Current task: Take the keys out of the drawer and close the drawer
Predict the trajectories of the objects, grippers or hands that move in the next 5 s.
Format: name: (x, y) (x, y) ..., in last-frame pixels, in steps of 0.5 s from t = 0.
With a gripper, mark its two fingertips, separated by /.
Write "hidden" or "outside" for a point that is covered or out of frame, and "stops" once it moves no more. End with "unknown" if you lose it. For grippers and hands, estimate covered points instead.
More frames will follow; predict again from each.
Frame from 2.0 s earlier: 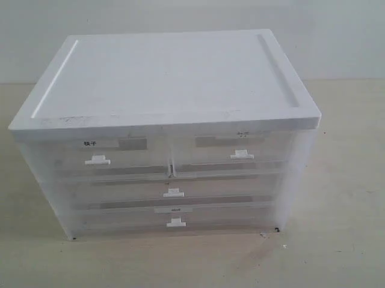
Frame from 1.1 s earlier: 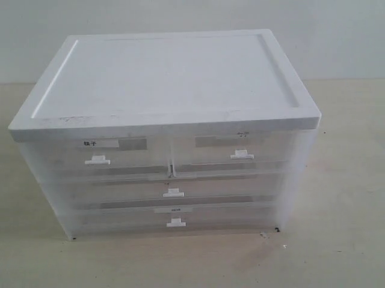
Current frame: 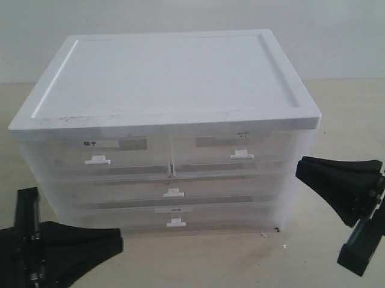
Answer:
robot's left gripper: (118, 236)/(119, 239) (171, 223)/(178, 248) (184, 205)/(188, 232) (174, 194)/(177, 218) (173, 187)/(175, 209) (163, 188)/(164, 192) (177, 245)/(177, 248) (188, 212)/(197, 239) (177, 186)/(184, 222) (173, 177)/(178, 212) (171, 172)/(175, 206)

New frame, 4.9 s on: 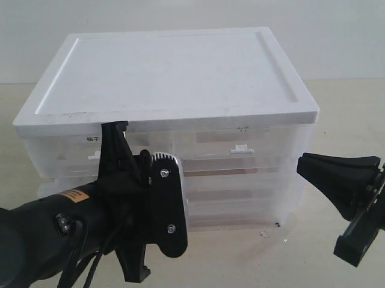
keys with blue fob: hidden hidden hidden hidden hidden (150, 222) (150, 222) (142, 209) (137, 193) stops
wide clear plastic drawer: (172, 188) (172, 188) (172, 190) (176, 203) (177, 217) (176, 231) (176, 236) (165, 226) (155, 213) stops
white plastic drawer cabinet: (168, 127) (168, 127) (168, 127) (167, 132) (166, 139) (163, 145) (162, 148) (156, 140) (150, 129) stops
robot's left gripper: (166, 167)/(171, 200) (171, 176)/(174, 210) (164, 184)/(166, 211) (180, 216)/(183, 241) (170, 261)/(170, 277) (181, 255)/outside (177, 194)/(195, 267) (120, 169)/(122, 172) (144, 183)/(147, 187) (131, 173)/(163, 195) (132, 185)/(165, 202)

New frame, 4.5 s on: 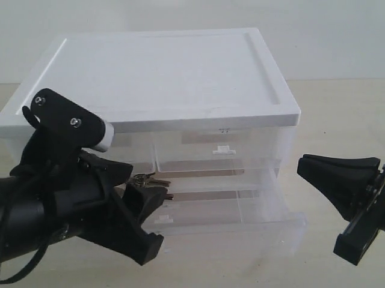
keys with blue fob: (137, 193) (138, 194) (138, 196) (139, 197) (140, 197) (142, 198) (136, 198) (126, 199) (125, 202) (138, 198) (135, 187)
wide clear plastic drawer: (155, 213) (155, 215) (155, 216) (155, 218) (154, 219) (154, 220) (153, 220) (153, 220) (153, 222) (157, 222) (158, 221)
robot's left gripper: (131, 173)/(163, 195) (132, 185)/(165, 202) (125, 187)/(159, 199) (130, 198)/(155, 207) (143, 199)/(146, 200) (143, 179)/(146, 181) (136, 133)/(139, 135) (101, 192)/(137, 214) (92, 199)/(127, 211) (120, 208)/(133, 214) (139, 190)/(142, 192)

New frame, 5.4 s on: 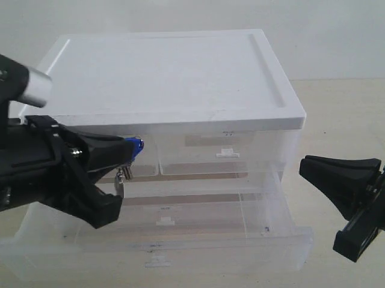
keys with blue fob: (127, 162) (157, 238) (112, 275) (111, 233) (134, 275) (147, 282) (153, 284) stops
wide clear plastic drawer: (158, 221) (158, 221) (158, 221) (156, 200) (156, 200) (156, 200) (153, 196) (156, 184) (159, 175) (159, 170) (159, 170)
white plastic drawer cabinet: (153, 131) (153, 131) (153, 131) (153, 130) (153, 130) (153, 130) (153, 127) (154, 125) stops
robot's left gripper: (126, 147)/(129, 149) (140, 202)/(141, 208) (105, 260)/(107, 264) (102, 213)/(105, 216) (129, 256)/(131, 260) (132, 234)/(146, 255) (127, 260)/(131, 268) (151, 198)/(155, 203) (141, 184)/(146, 188) (144, 176)/(149, 179) (163, 187)/(166, 189)

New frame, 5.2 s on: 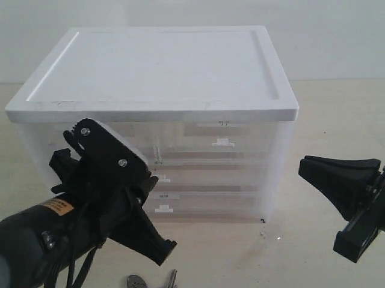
robot's left gripper: (151, 181)/(154, 183) (175, 184)/(177, 187) (172, 171)/(175, 173) (181, 168)/(184, 169) (175, 159)/(178, 161) outside outside outside outside outside outside
robot's right gripper: (301, 164)/(301, 164) (301, 164)/(301, 164) (301, 164)/(301, 164) (301, 164)/(301, 164) (299, 159)/(299, 159) outside outside stops

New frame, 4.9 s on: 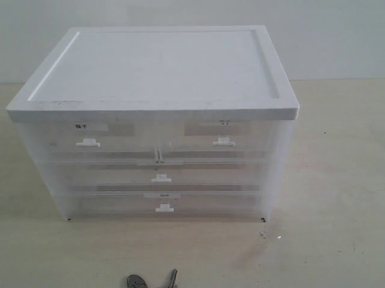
robot's right gripper: outside outside outside outside outside outside outside outside outside (345, 215)/(345, 215) outside

